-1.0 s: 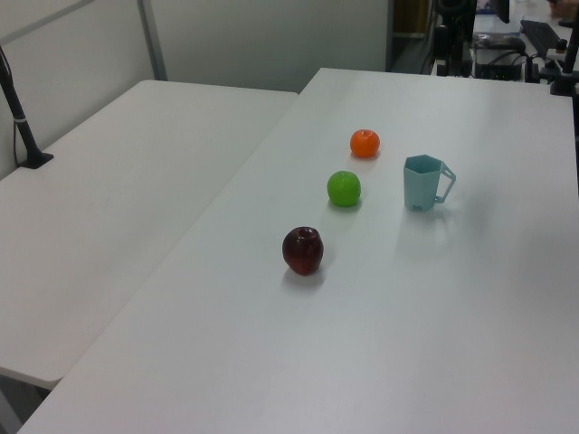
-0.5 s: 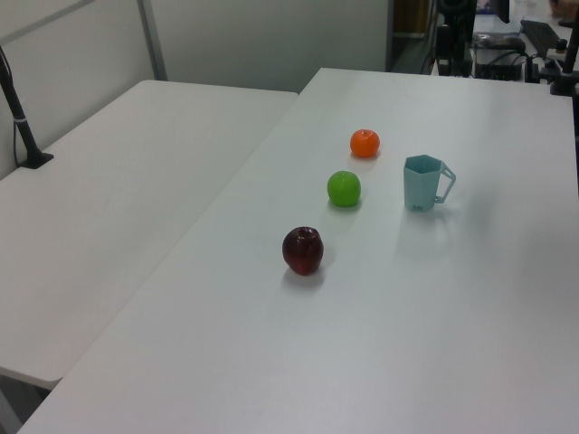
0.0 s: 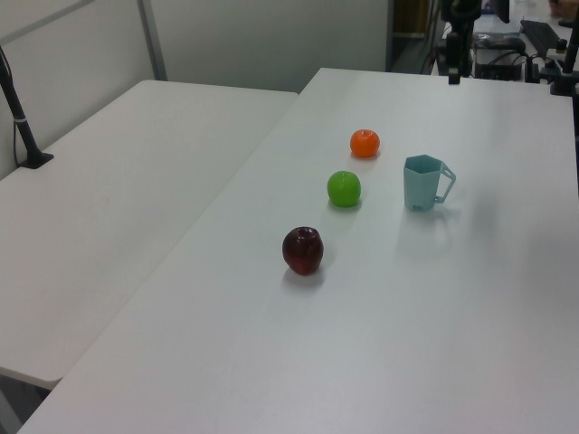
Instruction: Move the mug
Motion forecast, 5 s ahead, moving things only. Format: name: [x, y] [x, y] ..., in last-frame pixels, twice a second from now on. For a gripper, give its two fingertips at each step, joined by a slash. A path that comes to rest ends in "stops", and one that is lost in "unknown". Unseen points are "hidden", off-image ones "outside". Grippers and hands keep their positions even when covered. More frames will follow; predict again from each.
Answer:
teal hexagonal mug: [425, 183] [425, 183] [425, 183] [425, 183] [425, 183] [419, 183] [417, 181] [402, 149] [398, 170] [384, 237] [368, 257]
gripper: [463, 71]/[455, 86] [455, 116]/[450, 133] [460, 150]/[461, 170] [452, 170]/[452, 189] [452, 180]/[452, 193] [452, 185]/[452, 191] [451, 182]/[450, 188] [435, 149]/[435, 154] [431, 162]/[436, 167] [419, 224]/[426, 230] [392, 250]/[399, 257]

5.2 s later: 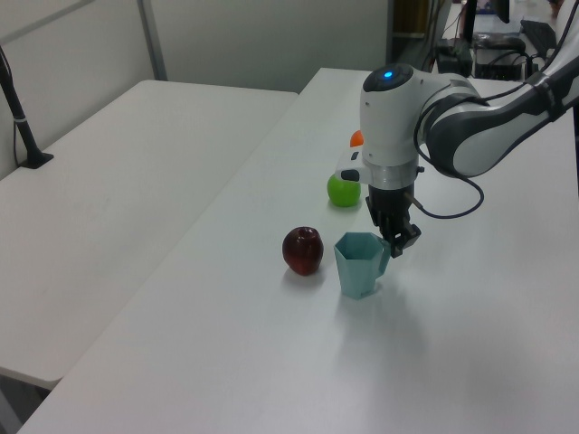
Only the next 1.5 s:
gripper: [391, 249]/[398, 256] [380, 238]/[402, 260] [391, 171]/[409, 198] [438, 91]/[439, 113]

